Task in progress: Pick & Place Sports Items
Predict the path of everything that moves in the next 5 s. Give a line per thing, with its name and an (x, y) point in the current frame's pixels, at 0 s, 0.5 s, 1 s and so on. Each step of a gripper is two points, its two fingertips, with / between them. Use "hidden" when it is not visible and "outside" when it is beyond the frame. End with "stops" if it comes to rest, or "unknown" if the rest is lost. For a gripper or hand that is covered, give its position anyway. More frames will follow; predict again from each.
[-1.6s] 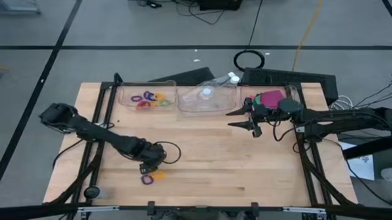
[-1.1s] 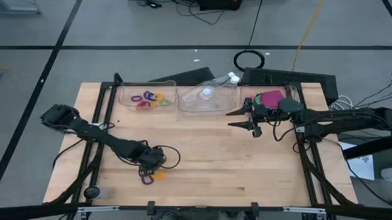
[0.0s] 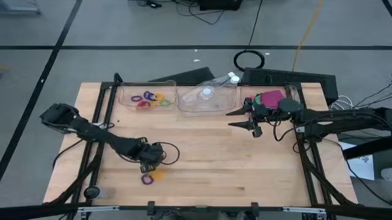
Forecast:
black hair tie: (162, 155) (161, 142) (160, 129) (155, 109) (153, 93) (160, 92) (165, 92) (168, 94) (171, 97) stops
left gripper: (159, 157)/(158, 155) (158, 143)/(157, 141) (157, 130)/(156, 127) (153, 111)/(151, 108) (150, 95)/(149, 93) (158, 94)/(156, 91) (162, 94)/(161, 91) (164, 105)/(163, 100) (166, 117)/(164, 109) (160, 146)/(161, 137) (154, 174)/(157, 164)

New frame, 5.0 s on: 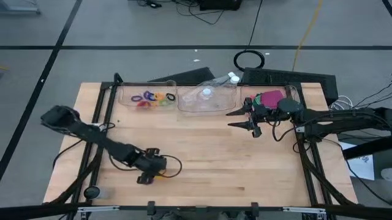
orange hair tie: (157, 175) (164, 168) (166, 155) (162, 135) (158, 115) (151, 99) hidden hidden hidden hidden (151, 103)
left gripper: (154, 174)/(157, 164) (161, 168)/(162, 163) (163, 156)/(164, 154) (160, 136)/(159, 133) (157, 116)/(155, 113) (151, 100)/(149, 97) (149, 97)/(147, 94) (149, 100)/(148, 98) (150, 102)/(147, 97) (154, 107)/(148, 98) (158, 134)/(157, 123)

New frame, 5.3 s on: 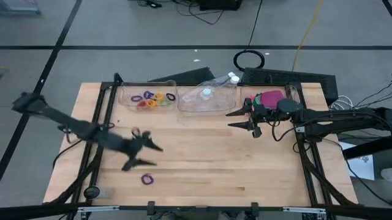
purple hair tie: (147, 179) (147, 179) (147, 179) (150, 175) (158, 166) (168, 155) (157, 126) (143, 100) (144, 93) (148, 93) (153, 96)
left gripper: (157, 164)/(164, 151) (151, 179)/(156, 166) (146, 180)/(150, 170) (148, 175)/(151, 170) (157, 164)/(157, 162) (167, 152)/(167, 150) (154, 123)/(154, 122) (141, 100)/(141, 98) (142, 92)/(141, 90) (146, 93)/(144, 90) (150, 95)/(148, 92)

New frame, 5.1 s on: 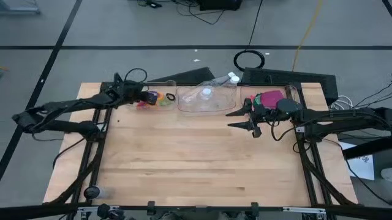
left gripper: (151, 96)/(149, 93) (156, 96)/(147, 90) (139, 105)/(132, 96) (132, 115)/(129, 103) (139, 118)/(136, 106) (141, 116)/(136, 105) stops
right gripper: (225, 115)/(227, 125) (225, 115)/(227, 125) (226, 115)/(227, 124) (231, 112)/(232, 121) (246, 105)/(245, 113) (264, 99)/(260, 106) (268, 98)/(262, 105) stops

